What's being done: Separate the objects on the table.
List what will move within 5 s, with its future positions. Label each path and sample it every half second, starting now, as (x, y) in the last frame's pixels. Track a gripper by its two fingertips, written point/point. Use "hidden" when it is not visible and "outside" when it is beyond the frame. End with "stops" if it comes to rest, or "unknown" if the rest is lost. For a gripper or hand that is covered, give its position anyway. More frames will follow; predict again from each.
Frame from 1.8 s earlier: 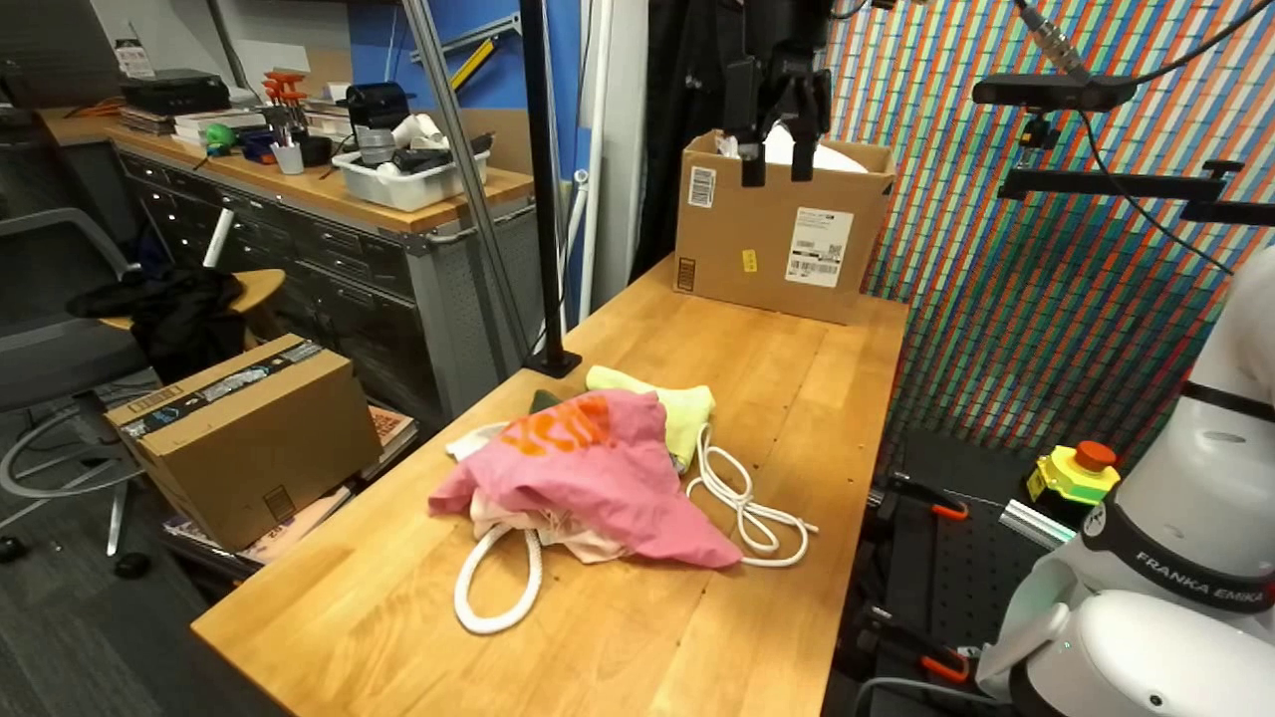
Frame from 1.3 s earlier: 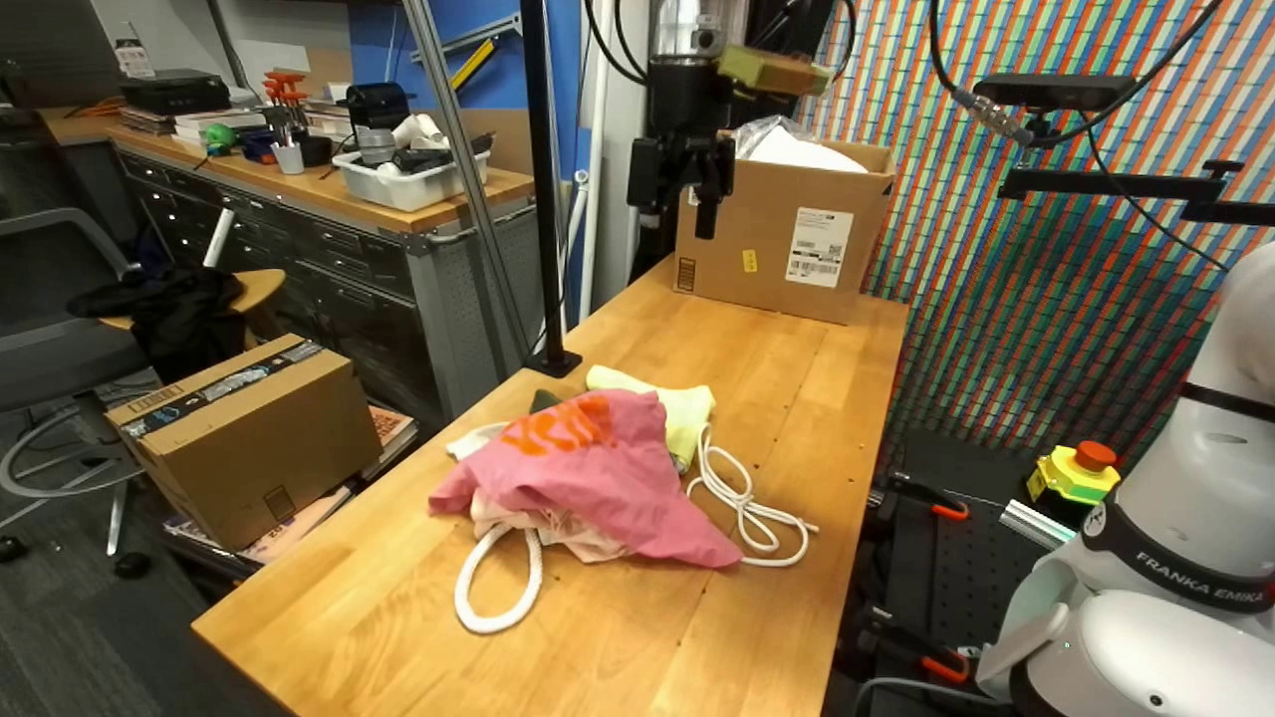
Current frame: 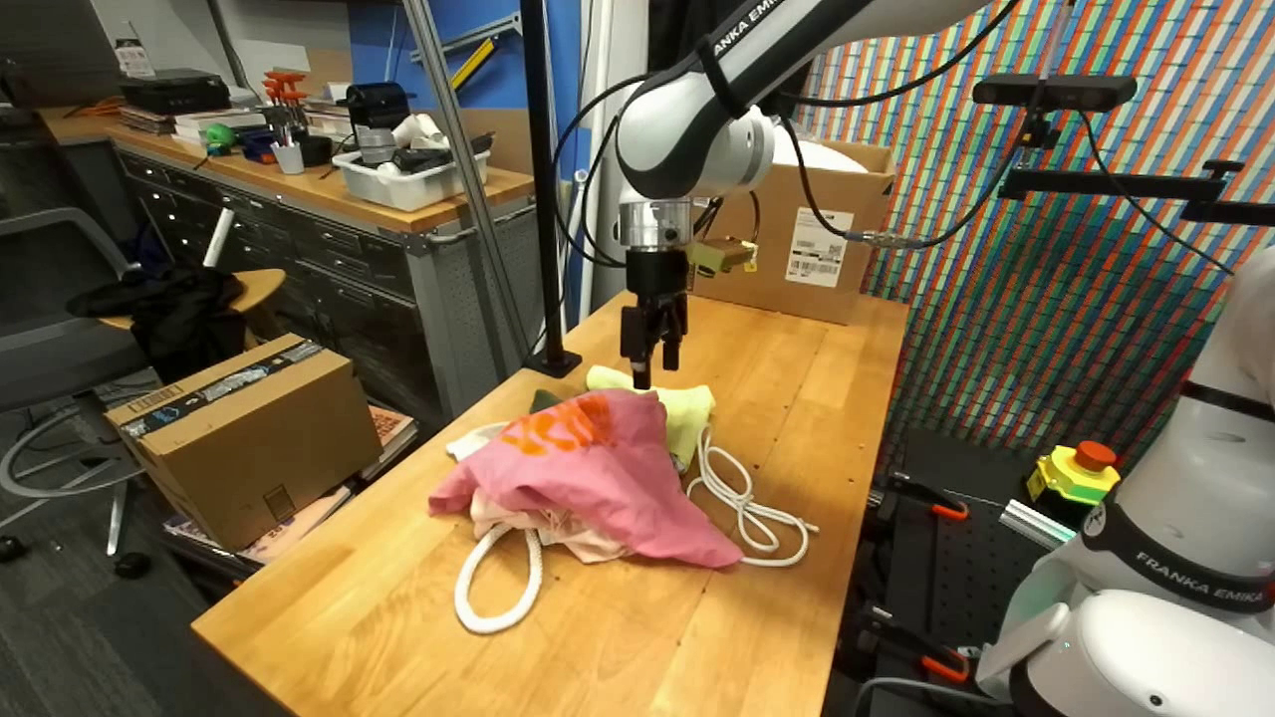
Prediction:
pink shirt with orange print: (588, 474) (588, 474) (588, 474) (591, 473) (594, 472) (594, 442) (581, 361) (573, 272) (585, 197) (625, 129) (666, 129)
peach cloth: (558, 508) (558, 508) (558, 508) (558, 507) (558, 506) (564, 491) (568, 459) (579, 403) (598, 333) (637, 255) (682, 232)
red plush radish with green leaves: (568, 414) (568, 414) (568, 414) (569, 414) (570, 414) (565, 393) (565, 309) hidden hidden (691, 91) (738, 94)
thick white rope: (502, 540) (502, 540) (502, 540) (502, 540) (502, 540) (511, 528) (518, 518) stops
gripper: (672, 370)/(647, 389) (667, 388)/(651, 408) (639, 392)/(621, 417) (632, 397)/(612, 427) (632, 408)/(622, 424) (628, 393)/(625, 398) (606, 297)/(601, 301) (608, 187)/(601, 189) (638, 113)/(630, 112) (683, 45)/(675, 43) (728, 37)/(719, 36)

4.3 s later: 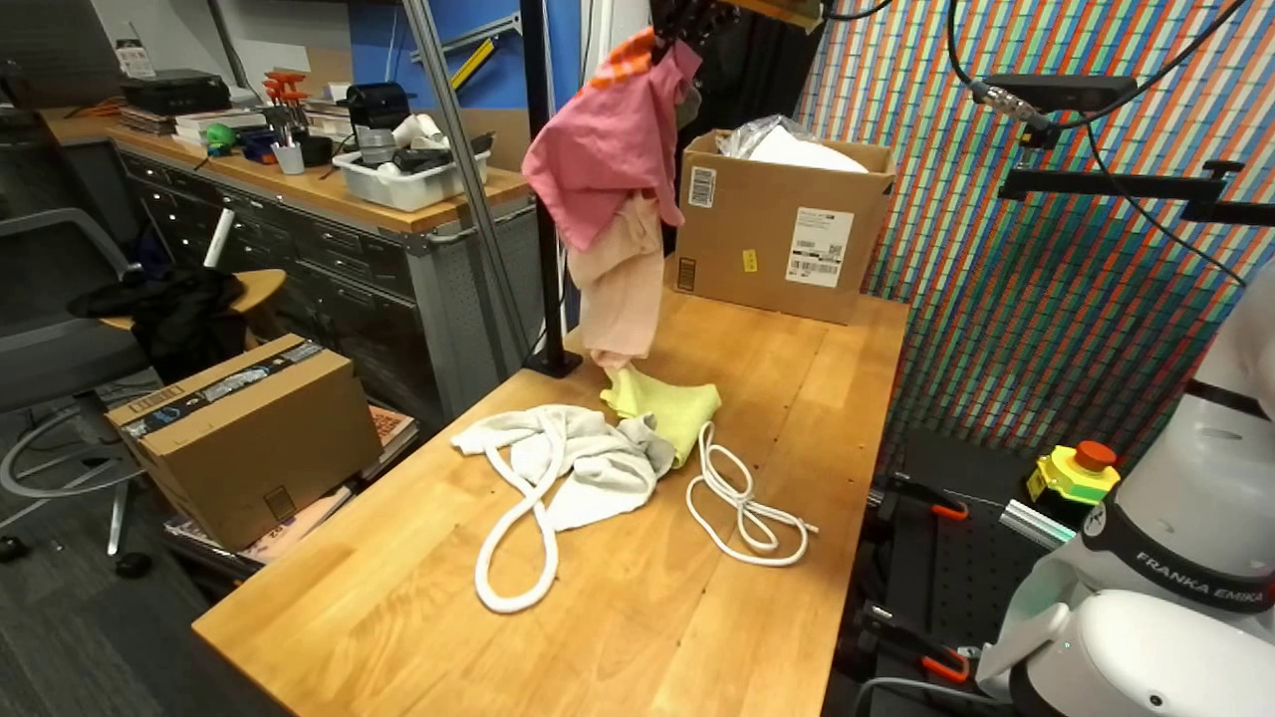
pink shirt with orange print: (608, 137) (660, 111) (671, 178) (679, 251) (687, 325) stops
peach cloth: (618, 269) (675, 226) (687, 253) (695, 286) (703, 319) stops
red plush radish with green leaves: (671, 100) (729, 73) (750, 151) (767, 236) (785, 321) (793, 325) stops
gripper: (666, 60)/(658, 59) (716, 34)/(707, 32) (739, 63)/(731, 63) (756, 90)/(735, 92) (772, 89)/(719, 96) (759, 166)/(707, 181) (802, 267)/(755, 287) (820, 313)/(776, 335) (792, 320)/(752, 343) (774, 297)/(738, 321) (789, 295)/(754, 322)

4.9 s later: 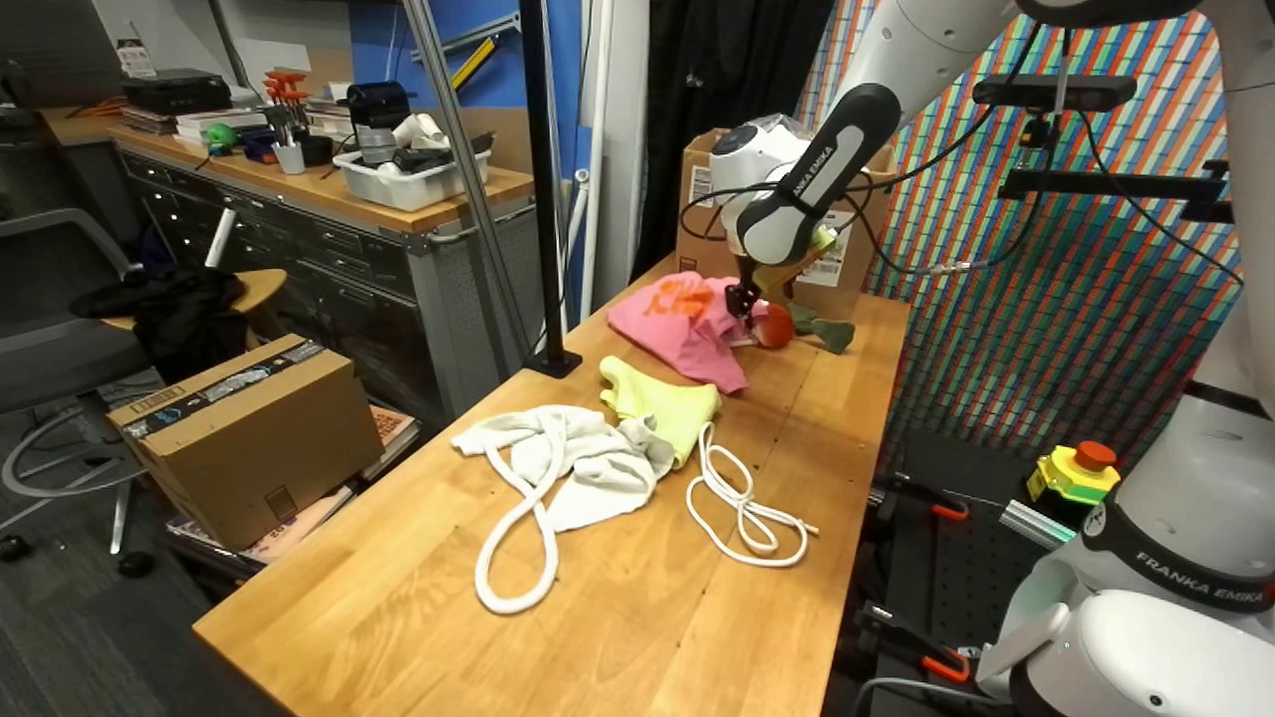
red plush radish with green leaves: (799, 329) (801, 329) (804, 329) (810, 329) (813, 329) (802, 320) (779, 301) (733, 285) (675, 298) (599, 335) (502, 388)
gripper: (788, 295)/(753, 321) (794, 297)/(760, 325) (800, 301)/(768, 330) (806, 306)/(775, 336) (805, 318)/(790, 333) (795, 320)/(791, 325) (769, 294)/(766, 299) (732, 269)/(729, 275) (671, 285)/(668, 292) (599, 322)/(595, 329) (494, 377)/(488, 383)

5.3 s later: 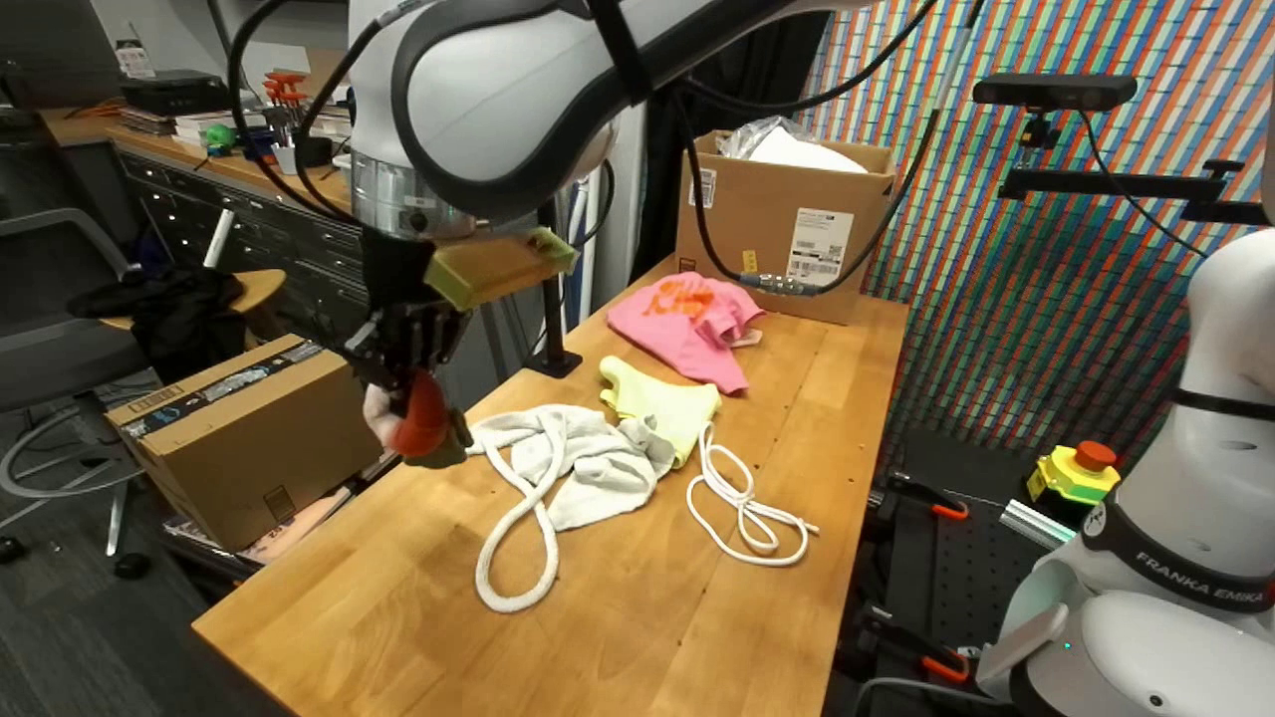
red plush radish with green leaves: (426, 424) (371, 486) (359, 535) (370, 560) (392, 587) (400, 597) stops
gripper: (415, 406)/(406, 412) (354, 467)/(342, 472) (348, 527)/(334, 532) (360, 528)/(321, 542) (391, 509)/(303, 543) (451, 424)/(378, 453) (581, 320)/(529, 339) (662, 304)/(614, 316) (709, 329)/(662, 336) (725, 353)/(677, 357) (736, 362)/(687, 364)

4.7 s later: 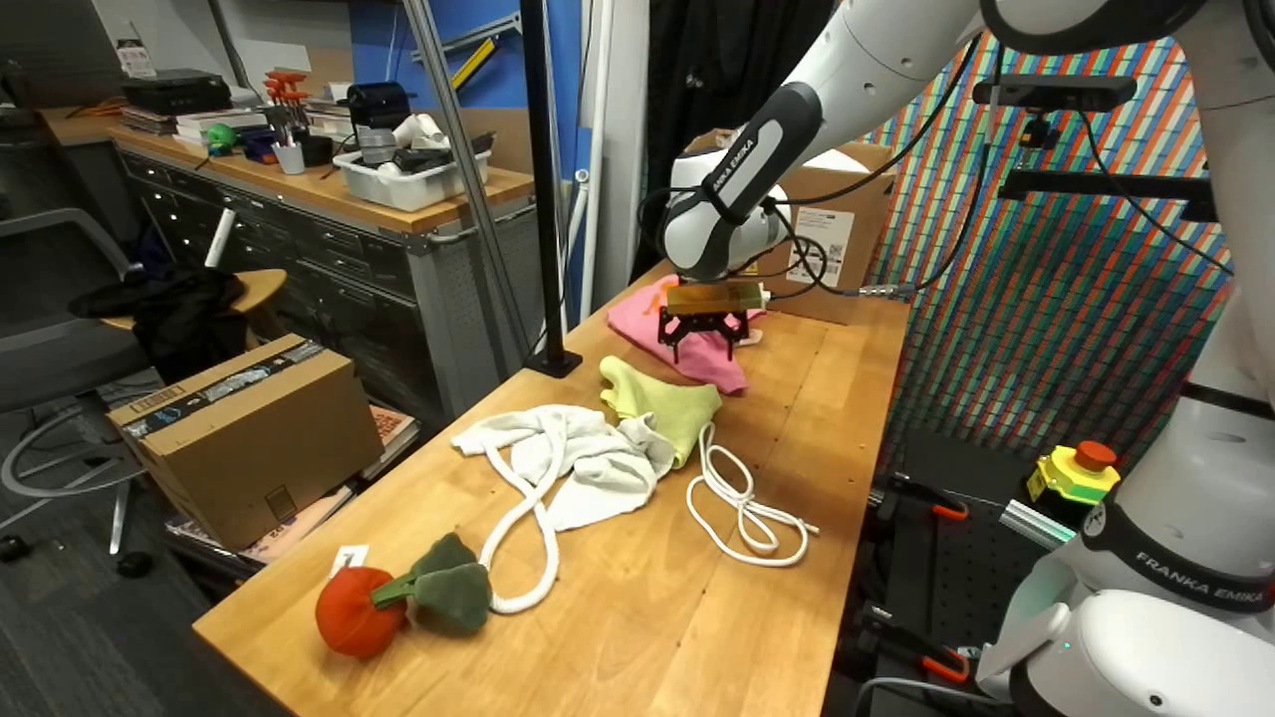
pink shirt with orange print: (687, 325) (687, 325) (687, 325) (687, 325) (686, 325) (683, 323) (681, 305) (681, 272) (671, 223) (655, 178) (652, 219)
gripper: (729, 356)/(681, 360) (737, 365)/(688, 366) (737, 381)/(689, 383) (741, 380)/(694, 381) (722, 377)/(703, 377) (715, 376)/(712, 376) (698, 316)/(695, 316) (688, 220)/(685, 219) (681, 135)/(677, 134) (659, 66)/(656, 64) (632, 87)/(628, 86)

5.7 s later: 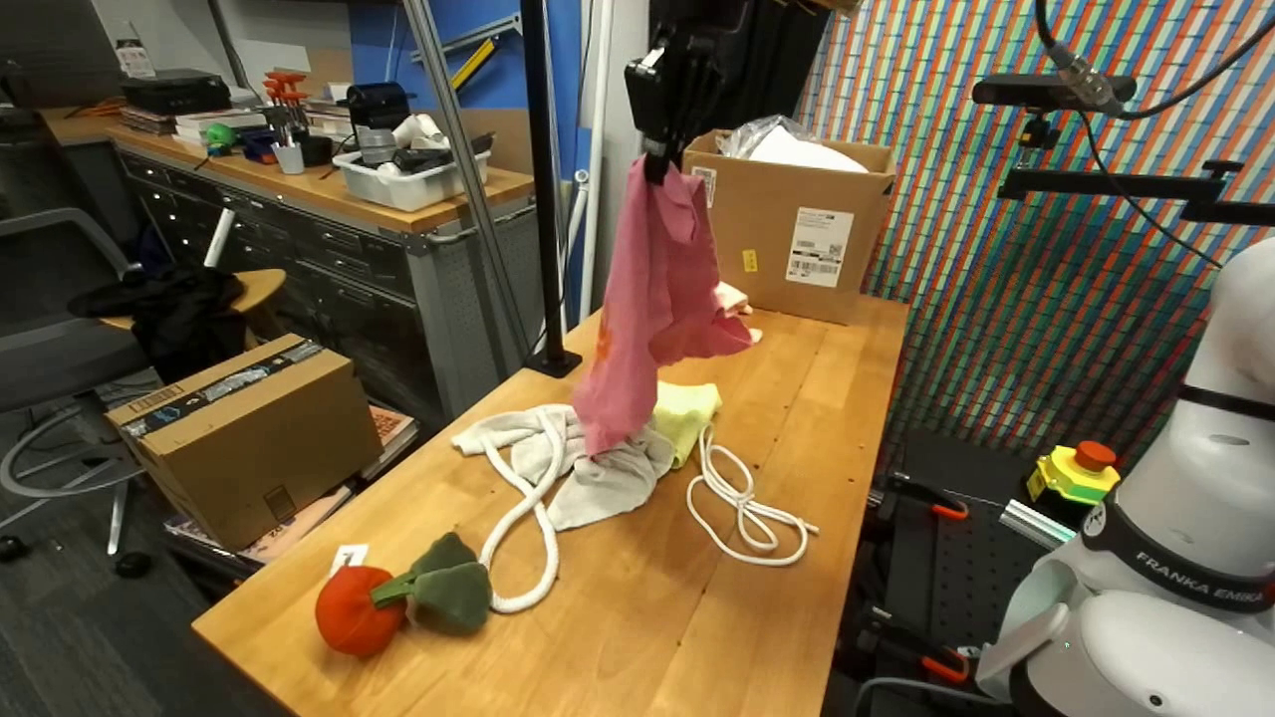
pink shirt with orange print: (653, 303) (631, 445) (657, 495) (699, 550) (743, 578) (672, 596) (702, 630) (740, 664) (734, 674) (718, 678) (701, 681)
gripper: (658, 177)/(656, 178) (683, 266)/(682, 269) (726, 322)/(727, 325) (760, 371)/(763, 374) (753, 375)/(756, 378) (701, 455)/(703, 459) (740, 508)/(742, 512) (740, 519)/(748, 540) (728, 489)/(742, 542) (682, 432)/(664, 468) (642, 362)/(610, 388)

